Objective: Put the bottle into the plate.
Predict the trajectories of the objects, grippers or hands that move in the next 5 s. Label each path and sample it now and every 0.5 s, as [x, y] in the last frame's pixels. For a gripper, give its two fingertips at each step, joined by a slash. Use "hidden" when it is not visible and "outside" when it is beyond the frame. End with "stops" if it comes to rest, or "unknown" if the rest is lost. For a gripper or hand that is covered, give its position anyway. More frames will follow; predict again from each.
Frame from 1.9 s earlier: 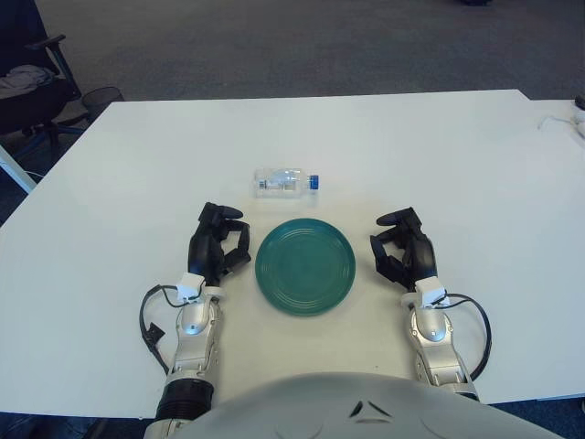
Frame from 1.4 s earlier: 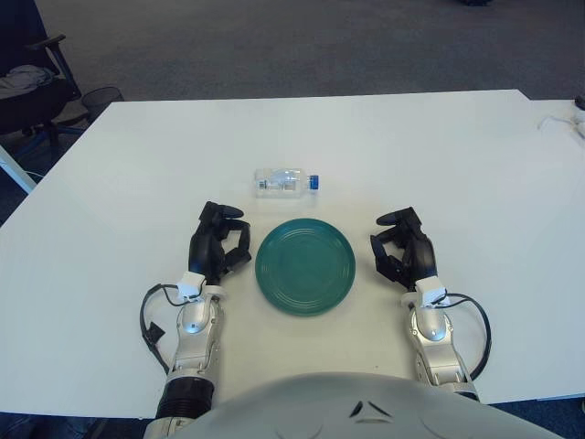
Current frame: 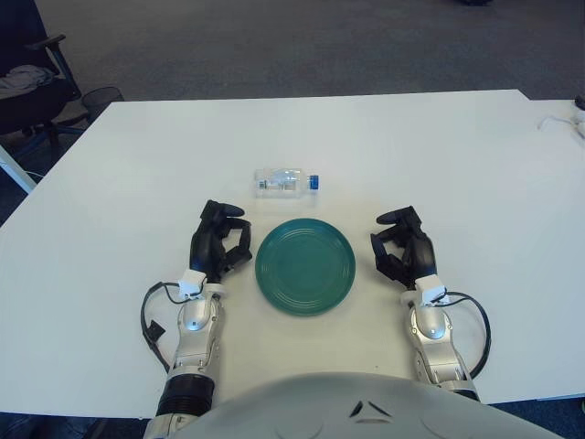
clear plastic bottle with blue cap: [285, 183] [285, 183] [285, 183] [285, 183] [285, 183] [275, 183] [259, 183] [255, 183] [252, 184] [250, 186] [249, 190]
left gripper: [229, 221]/[244, 213] [242, 219]/[241, 201] [244, 180]/[231, 137] [266, 159]/[260, 96] [296, 175]/[310, 119] [299, 189]/[318, 148] [290, 199]/[303, 168] [283, 189]/[294, 156] [281, 179]/[290, 145] [287, 163]/[296, 125] [290, 142]/[299, 101]
right gripper: [372, 235]/[377, 220] [371, 233]/[377, 218] [369, 229]/[375, 215] [368, 224]/[375, 212] [365, 220]/[373, 209] [364, 218]/[372, 207] [364, 216]/[372, 206] stops

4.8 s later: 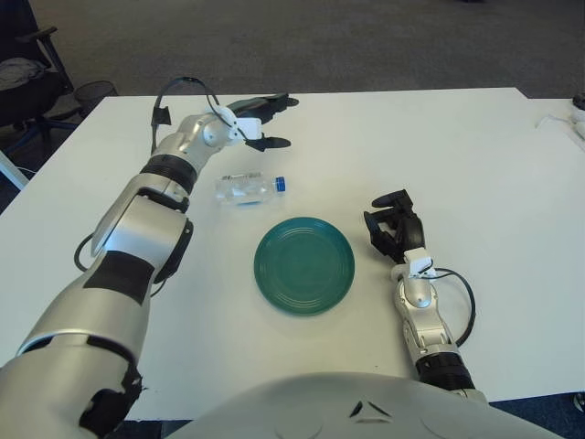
left gripper: [291, 144]/[298, 102] [288, 139]/[300, 99] [270, 152]/[281, 114] [256, 171]/[277, 129] [246, 188]/[274, 142] [248, 197]/[277, 151] [246, 200]/[275, 153] [246, 202]/[274, 155] [247, 200]/[274, 154] [247, 202]/[272, 157] [246, 206]/[267, 164]

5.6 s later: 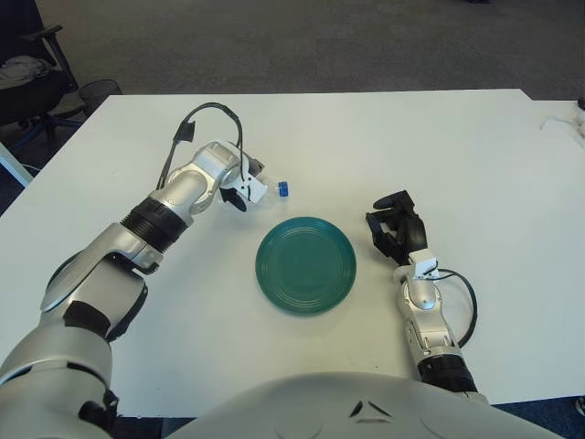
clear plastic bottle with blue cap: [251, 193] [255, 195] [255, 201] [256, 201] [254, 199] [254, 197] [254, 194] [248, 183] [244, 179] [245, 178] [247, 175]
left gripper: [245, 211]/[262, 172] [255, 216]/[266, 178] [254, 215]/[269, 177] [253, 218]/[269, 180] [257, 219]/[268, 184] [258, 222]/[267, 186] [259, 221]/[268, 186] [250, 207]/[264, 177] [244, 198]/[261, 174] [243, 196]/[264, 173] [243, 191]/[266, 170]

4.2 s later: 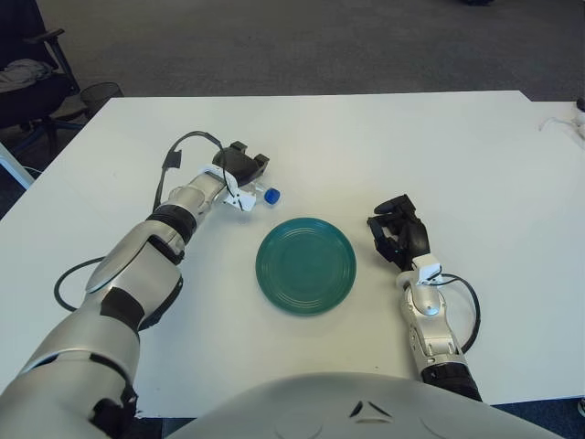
clear plastic bottle with blue cap: [244, 180] [246, 177] [248, 174] [250, 171] [261, 161] [271, 151] [282, 177] [292, 204] [303, 230] [305, 235] [306, 240]
left gripper: [243, 198]/[262, 176] [243, 194]/[264, 172] [243, 189]/[267, 168] [242, 185]/[269, 165] [247, 181]/[282, 152] [252, 177]/[296, 140] [263, 198]/[307, 169] [274, 219]/[318, 199] [284, 240]/[329, 229] [286, 242]/[331, 232] [288, 245]/[332, 236]

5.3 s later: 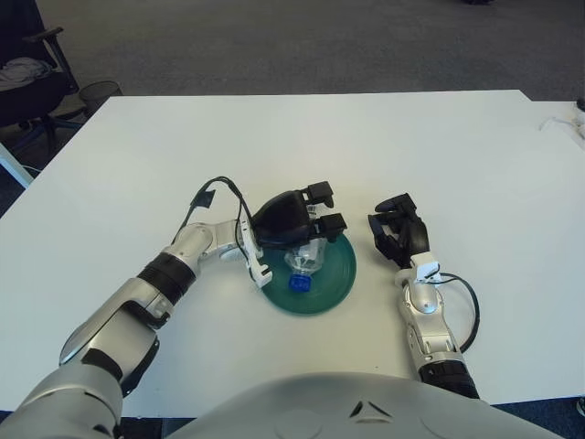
clear plastic bottle with blue cap: [307, 245] [315, 249] [313, 254] [311, 249] [296, 208] [281, 167] [272, 146] [274, 153] [275, 158] [283, 191] [291, 223]
left gripper: [289, 249]/[334, 241] [294, 253]/[344, 242] [288, 254]/[357, 234] [281, 255]/[358, 222] [281, 225]/[340, 176] [281, 195]/[322, 129] [281, 181]/[314, 105] [282, 189]/[318, 114] [283, 193]/[319, 119] [281, 218]/[326, 157] [278, 244]/[332, 196]

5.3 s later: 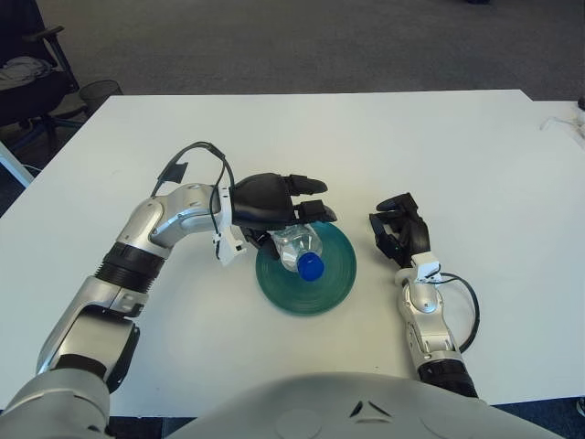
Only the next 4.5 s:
clear plastic bottle with blue cap: [295, 242] [297, 247] [300, 252] [305, 257] [307, 254] [296, 243] [296, 232] [295, 252] [294, 263] [293, 272]
left gripper: [277, 259]/[336, 219] [277, 260]/[340, 221] [279, 262]/[347, 226] [282, 261]/[363, 238] [283, 255]/[372, 243] [272, 243]/[357, 238] [269, 230]/[355, 225] [278, 236]/[349, 238] [283, 235]/[346, 242] [286, 233]/[344, 244]

